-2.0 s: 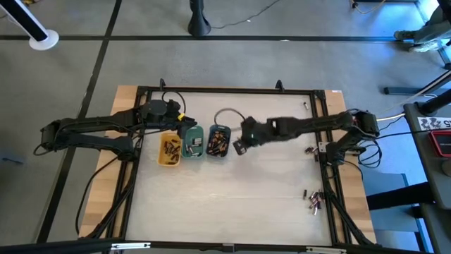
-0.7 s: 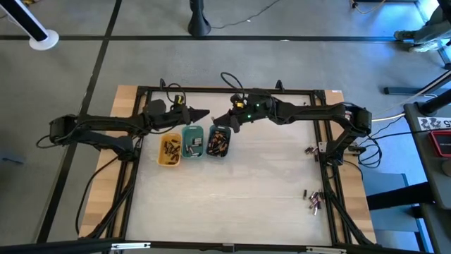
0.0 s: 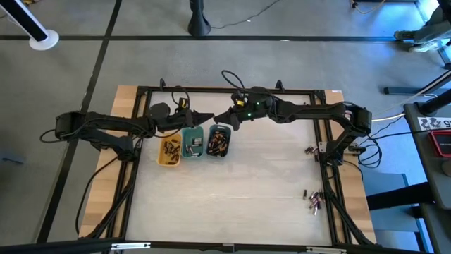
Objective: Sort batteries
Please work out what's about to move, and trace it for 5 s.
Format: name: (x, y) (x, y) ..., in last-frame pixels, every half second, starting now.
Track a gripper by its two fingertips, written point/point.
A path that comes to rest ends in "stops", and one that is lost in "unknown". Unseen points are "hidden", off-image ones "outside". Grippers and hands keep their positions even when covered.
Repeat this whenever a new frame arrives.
black battery: (215, 120) (215, 119) (215, 119) (214, 120) (214, 120) (214, 120) (214, 120) (214, 120) (198, 125) (174, 144) (173, 149)
robot's left gripper: (214, 115)/(214, 115) (214, 115)/(214, 114) (214, 114)/(214, 114) (215, 115)/(216, 114) (216, 114)/(216, 114) (216, 115)/(216, 115) (216, 116)/(216, 116) (216, 115)/(216, 115) (199, 122)/(199, 122) (169, 139)/(170, 139) (170, 139)/(174, 141)
robot's right gripper: (214, 119)/(214, 119) (214, 117)/(214, 117) (214, 117)/(214, 117) (213, 119)/(213, 118) (213, 118)/(214, 118) (214, 118)/(214, 118) (214, 119)/(214, 119) (213, 119)/(215, 116) (224, 113)/(226, 110) (225, 108)/(228, 105) (225, 106)/(229, 103)

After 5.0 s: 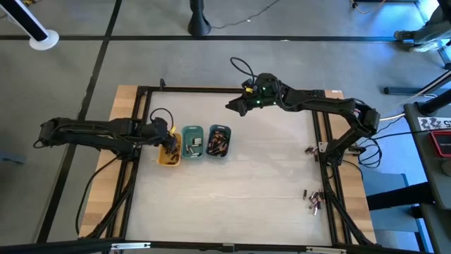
robot's left gripper: (170, 139)/(174, 141) (180, 131)/(184, 134) (190, 117)/(193, 120) (190, 118)/(193, 121) (190, 118)/(193, 120) (189, 114)/(192, 116) (189, 115)/(192, 118) (189, 112)/(192, 115) (196, 112)/(198, 115) stops
robot's right gripper: (225, 106)/(229, 103) (231, 107)/(234, 105) (261, 97)/(268, 94) (294, 98)/(301, 96) (298, 104)/(305, 101) (291, 106)/(298, 104) (282, 139)/(288, 135) (297, 185)/(306, 183) (298, 195)/(307, 194) (298, 195)/(306, 194) (300, 197)/(301, 197)

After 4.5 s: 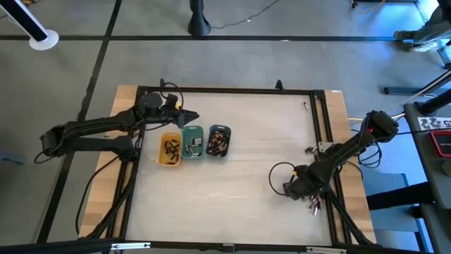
black battery: (304, 196) hidden hidden hidden (223, 120) (216, 119) (210, 114) (209, 116) (209, 116) (200, 121) (178, 135)
robot's left gripper: (197, 114)/(199, 115) (197, 113)/(199, 114) (197, 112)/(199, 114) (198, 119)/(199, 121) (204, 121)/(203, 123) (213, 119)/(212, 120) (213, 118)/(212, 120) (213, 118)/(212, 120) (213, 121)/(213, 121) (212, 119)/(212, 119) (183, 136)/(183, 137)
robot's right gripper: (298, 195)/(306, 194) (300, 197)/(301, 197) (292, 188)/(293, 188) (253, 160)/(254, 160) (225, 120)/(225, 119) (215, 115)/(215, 115) (209, 111)/(209, 111) (207, 113)/(207, 113) (207, 115)/(207, 114) (212, 109)/(213, 107) (230, 103)/(234, 99)

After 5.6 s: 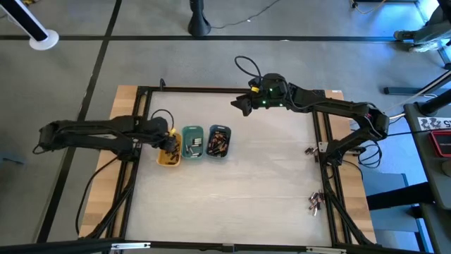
robot's left gripper: (169, 145)/(170, 145) (169, 148)/(171, 149) (170, 148)/(175, 150) (179, 124)/(183, 128) (185, 116)/(188, 121) (191, 108)/(194, 113) (199, 115)/(201, 119) (200, 110)/(202, 113) stops
robot's right gripper: (231, 103)/(236, 98) (231, 105)/(236, 101) (232, 106)/(237, 102) (233, 112)/(237, 108) (279, 162)/(286, 154) (303, 197)/(310, 189) (306, 201)/(316, 191) (304, 201)/(313, 190) (308, 206)/(318, 195) (306, 201)/(315, 188) (306, 220)/(316, 208)

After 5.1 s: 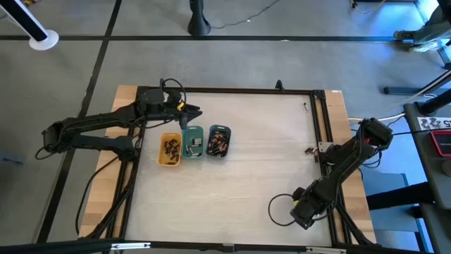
robot's left gripper: (200, 108)/(202, 112) (200, 108)/(202, 111) (200, 108)/(202, 111) (200, 108)/(202, 111) (200, 108)/(202, 111) (200, 108)/(202, 111) (200, 108)/(202, 111) (200, 108)/(202, 111) (202, 124)/(201, 129) (200, 113)/(198, 115) (216, 112)/(214, 114)
robot's right gripper: (309, 222)/(319, 210) (309, 222)/(319, 210) (309, 217)/(320, 206) (306, 215)/(317, 204) (303, 214)/(314, 203) (301, 211)/(310, 203) (302, 207)/(302, 207) (285, 204)/(285, 204) (248, 170)/(248, 170) (217, 127)/(217, 127) (216, 121)/(216, 120)

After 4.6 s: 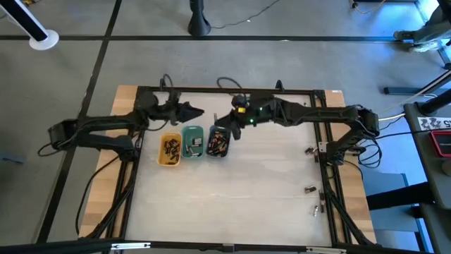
silver and black battery: (216, 119) (216, 118) (217, 118) (217, 118) (219, 117) hidden hidden hidden hidden hidden (193, 150)
robot's left gripper: (204, 112)/(202, 114) (219, 112)/(217, 114) (224, 115)/(223, 117) (224, 116)/(224, 116) (220, 115)/(220, 115) (194, 131)/(194, 131) (194, 137)/(195, 139) (197, 134)/(201, 137) (203, 126)/(205, 131) (205, 131)/(206, 137) (208, 131)/(209, 136)
robot's right gripper: (215, 123)/(215, 123) (216, 122)/(216, 121) (216, 122)/(216, 121) (216, 122)/(216, 121) (227, 117)/(229, 111) (235, 110)/(240, 103) (234, 108)/(238, 101) (235, 113)/(240, 107) (254, 156)/(260, 149) (279, 202)/(289, 197) (301, 216)/(312, 213)

